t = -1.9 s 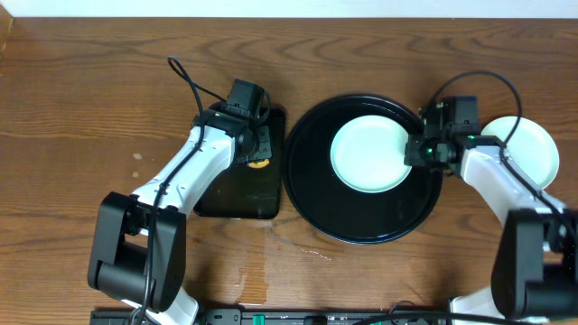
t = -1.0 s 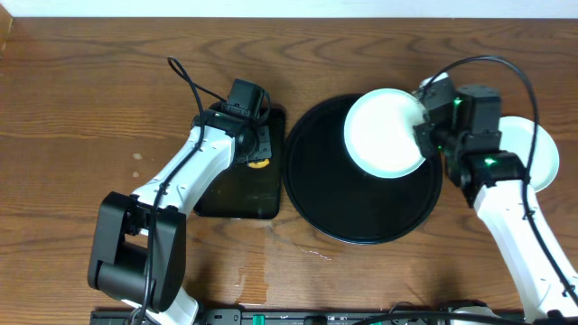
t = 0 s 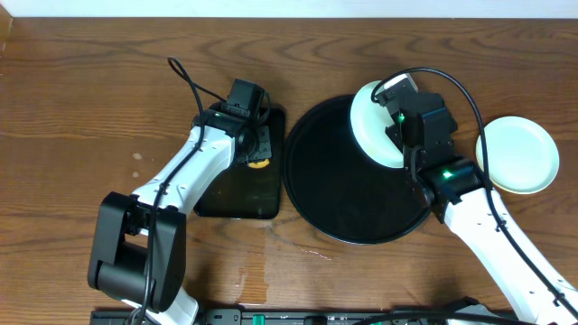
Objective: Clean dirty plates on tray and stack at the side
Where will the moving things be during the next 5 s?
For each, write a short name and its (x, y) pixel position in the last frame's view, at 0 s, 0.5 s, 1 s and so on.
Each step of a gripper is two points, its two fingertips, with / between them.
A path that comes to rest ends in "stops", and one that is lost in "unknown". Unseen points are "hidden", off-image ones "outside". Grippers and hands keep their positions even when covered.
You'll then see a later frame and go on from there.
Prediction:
pale green plate: (385, 125) (411, 124) (484, 135) (516, 148) (517, 154) stops
robot's left gripper: (252, 150)/(256, 150) (252, 151)/(256, 150) (247, 150)/(251, 149) (243, 149)/(252, 149) (237, 149)/(258, 149) (225, 147)/(256, 150) (203, 162)/(239, 162) (190, 178)/(228, 177) (191, 179)/(229, 179) stops
robot's right gripper: (418, 102)/(418, 102) (457, 119)/(457, 119) (533, 143)/(533, 143) (563, 156)/(569, 163) (491, 137)/(502, 144) (403, 145)/(443, 141) (407, 162)/(449, 160) (424, 176)/(473, 172) (426, 177)/(476, 173) (427, 178)/(477, 175) (430, 177)/(484, 171)

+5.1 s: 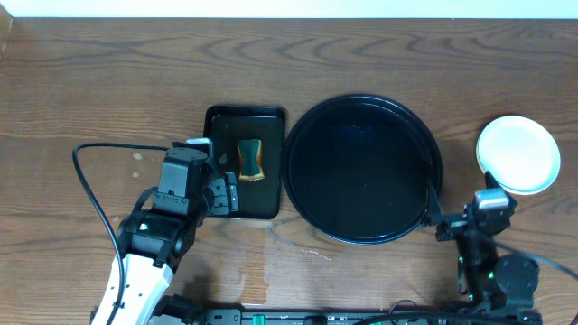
robot's left gripper: (193, 182)/(231, 181) (193, 182)/(231, 181) (193, 182)/(231, 181) (193, 182)/(231, 181) (192, 184)/(230, 183) (181, 182)/(218, 179) (156, 183)/(194, 177) (154, 184)/(193, 179) stops

